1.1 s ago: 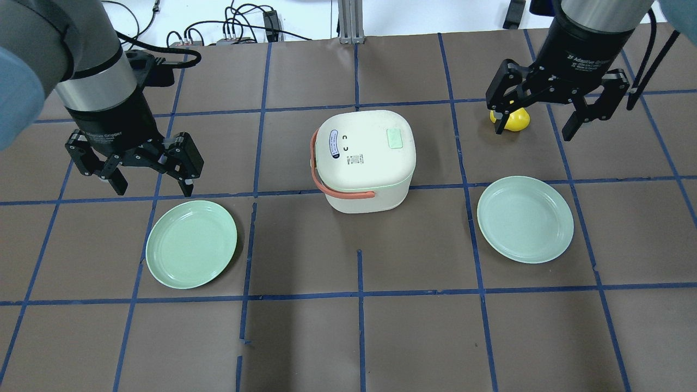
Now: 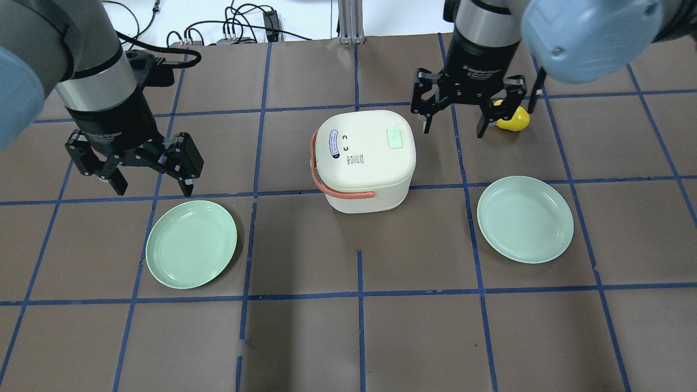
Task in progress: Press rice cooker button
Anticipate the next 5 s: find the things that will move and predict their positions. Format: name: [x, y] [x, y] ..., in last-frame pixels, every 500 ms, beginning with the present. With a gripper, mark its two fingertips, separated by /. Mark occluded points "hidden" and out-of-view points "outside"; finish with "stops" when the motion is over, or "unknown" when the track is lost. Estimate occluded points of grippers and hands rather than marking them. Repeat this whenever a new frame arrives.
robot's right gripper: [430, 127]/[483, 132] [412, 140]/[423, 141] [402, 132]/[403, 132] [399, 132]/[400, 133] [395, 131]/[399, 131] [395, 122]/[402, 123] [397, 129]/[402, 130] [397, 134]/[402, 134] [396, 136]/[400, 136] [395, 138]/[399, 138] [397, 130]/[402, 130]

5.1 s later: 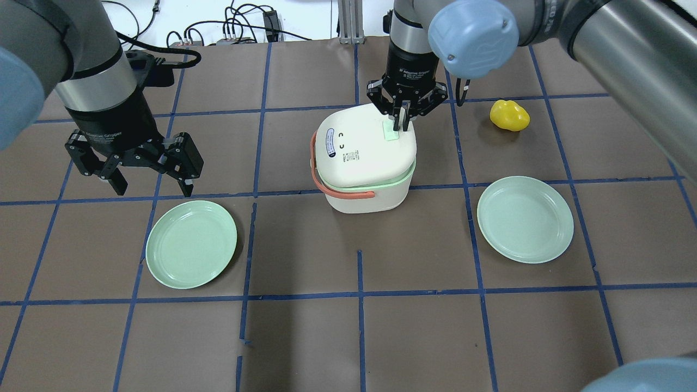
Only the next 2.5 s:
white rice cooker lid: [365, 145] [329, 125] [317, 122] stops
robot's right gripper: [397, 126]/[404, 126] [393, 93]/[437, 94] [434, 112]/[489, 111] [473, 139]/[531, 139] [481, 124]/[540, 123] [488, 119]/[546, 118]

